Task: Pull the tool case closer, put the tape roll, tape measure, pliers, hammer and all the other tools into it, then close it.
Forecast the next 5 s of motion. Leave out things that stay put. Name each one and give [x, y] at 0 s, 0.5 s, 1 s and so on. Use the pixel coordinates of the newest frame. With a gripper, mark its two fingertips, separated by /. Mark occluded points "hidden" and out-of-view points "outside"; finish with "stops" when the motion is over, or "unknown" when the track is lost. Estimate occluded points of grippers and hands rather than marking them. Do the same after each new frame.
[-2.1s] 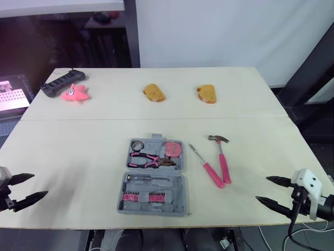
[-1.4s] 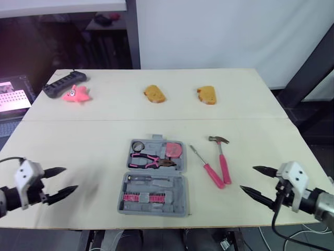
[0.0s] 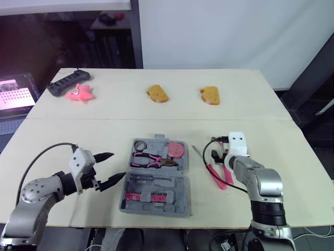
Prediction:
pink-handled hammer: [224, 160] [224, 159] [223, 161] [210, 183] [209, 189] [208, 195] [207, 200] stops
left gripper: [114, 154]/[126, 173] [114, 155]/[126, 174] [113, 156]/[125, 174] [113, 155]/[124, 173] [113, 156]/[123, 175] [112, 158]/[122, 178] [111, 162]/[120, 183] [88, 168]/[91, 195] [93, 176]/[95, 204] [99, 176]/[101, 205] [102, 176]/[105, 205]
right gripper: [230, 156]/[214, 158] [225, 151]/[220, 152] [224, 153]/[219, 154] [207, 171]/[201, 174] [208, 176]/[198, 179] [210, 182]/[195, 184] [216, 181]/[199, 186] [219, 175]/[228, 208] [205, 185]/[228, 197] [197, 185]/[222, 191] [192, 186]/[218, 189]

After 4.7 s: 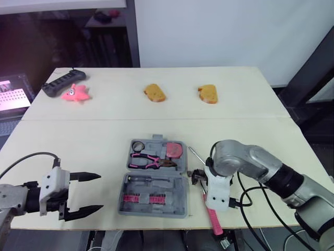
pink-handled hammer: [208, 201] [208, 201] [203, 201] [206, 201] [197, 179] [214, 176] [210, 182] [207, 187] stops
left gripper: [101, 176]/[104, 205] [103, 176]/[106, 205] [105, 177]/[108, 206] [105, 176]/[108, 203] [108, 174]/[111, 201] [110, 175]/[112, 202] [110, 174]/[112, 201] [110, 174]/[112, 201] [110, 173]/[112, 199] [111, 171]/[113, 198] [111, 170]/[113, 196]
right gripper: [194, 185]/[220, 188] [191, 187]/[217, 189] [200, 188]/[206, 189] [202, 188]/[208, 189] [198, 172]/[202, 176] [216, 178]/[214, 183] [212, 183]/[209, 187] [208, 189]/[203, 192] [209, 191]/[203, 194] [211, 193]/[205, 195] [212, 195]/[207, 196]

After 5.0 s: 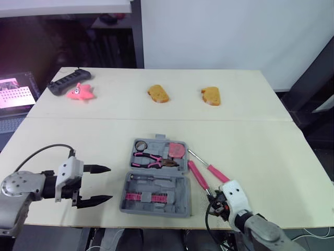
pink-handled hammer: [206, 188] [209, 171] [200, 174] [176, 184] [163, 183] [156, 184] [153, 185] [152, 187] [150, 188] [148, 189] [147, 189]
pink-handled screwdriver: [211, 168] [211, 168] [210, 167] [209, 167] [208, 166] [208, 166] [207, 166] stops
left gripper: [111, 170]/[113, 196] [112, 168]/[114, 195] [111, 165]/[112, 190] [110, 170]/[109, 198] [111, 176]/[109, 204] [114, 178]/[111, 206] [115, 177]/[112, 205] [115, 176]/[113, 204] [115, 174]/[113, 203] [115, 176]/[113, 204] [114, 177]/[112, 205]
right gripper: [212, 195]/[207, 196] [212, 173]/[208, 176] [206, 173]/[204, 178] [181, 180]/[181, 185] [169, 179]/[169, 184] [163, 181]/[163, 185] [161, 182]/[161, 187] [160, 184]/[160, 188] [158, 185]/[158, 189] [156, 184]/[156, 191] [153, 182]/[153, 192]

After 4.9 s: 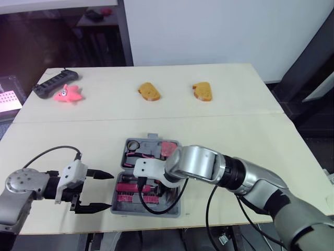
pink-handled hammer: [147, 189] [147, 189] [147, 189] [147, 189] [149, 190] [151, 190] stops
pink-handled screwdriver: [204, 165] [204, 165] [205, 166] [205, 166] [206, 167] [208, 168] [209, 168] [211, 168] [211, 168] [211, 168] [210, 165]
left gripper: [114, 177]/[112, 205] [114, 176]/[112, 204] [113, 176]/[111, 203] [113, 176]/[112, 204] [113, 175]/[112, 202] [112, 175]/[111, 203] [78, 177]/[83, 199] [44, 179]/[56, 196] [63, 173]/[74, 192] [108, 167]/[115, 190] [114, 169]/[121, 193]
right gripper: [154, 183]/[154, 192] [149, 182]/[149, 189] [144, 181]/[144, 185] [146, 183]/[146, 186] [147, 185]/[146, 188] [149, 185]/[149, 188] [202, 181]/[196, 191] [255, 177]/[244, 193] [250, 173]/[237, 189] [224, 166]/[209, 179] [213, 165]/[208, 169]

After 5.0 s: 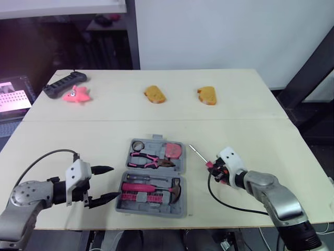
pink-handled screwdriver: [210, 165] [210, 178] [208, 196] [209, 196] [210, 196] [210, 195] [211, 190] [210, 174] [216, 178] [215, 185] [216, 187]
left gripper: [114, 169]/[121, 193] [114, 168]/[121, 192] [117, 166]/[121, 191] [118, 170]/[121, 195] [120, 173]/[121, 201] [124, 179]/[123, 211] [126, 180]/[124, 211] [128, 175]/[128, 205] [130, 174]/[130, 204] stops
right gripper: [213, 165]/[208, 169] [213, 178]/[208, 182] [213, 198]/[204, 200] [216, 188]/[199, 196] [213, 168]/[214, 191] [204, 192]/[222, 197] [206, 190]/[212, 191] [206, 173]/[209, 179] [216, 172]/[212, 177] [217, 179]/[211, 180] [219, 181]/[211, 182]

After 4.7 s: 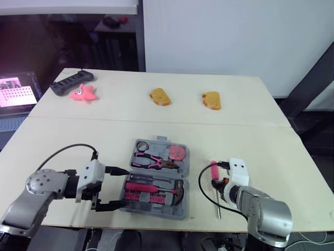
pink-handled hammer: [155, 190] [154, 190] [153, 190] [152, 190] [152, 190] [151, 190] [149, 190] [147, 190] stops
pink-handled screwdriver: [217, 188] [215, 187] [214, 187] [216, 187] [192, 192] [169, 198] [158, 202] [147, 206] [143, 208] stops
left gripper: [131, 173]/[130, 202] [131, 172]/[130, 201] [130, 170]/[130, 199] [130, 169]/[129, 198] [122, 168]/[122, 195] [114, 171]/[114, 199] [110, 177]/[108, 207] [106, 184]/[102, 214] [105, 188]/[101, 219] [106, 190]/[102, 223] [107, 190]/[103, 222]
right gripper: [219, 181]/[212, 182] [219, 182]/[210, 183] [219, 182]/[208, 183] [219, 182]/[211, 183] [191, 188]/[188, 193] [166, 196]/[165, 203] [157, 199]/[156, 206] [148, 203]/[147, 209] [144, 205]/[143, 210] stops

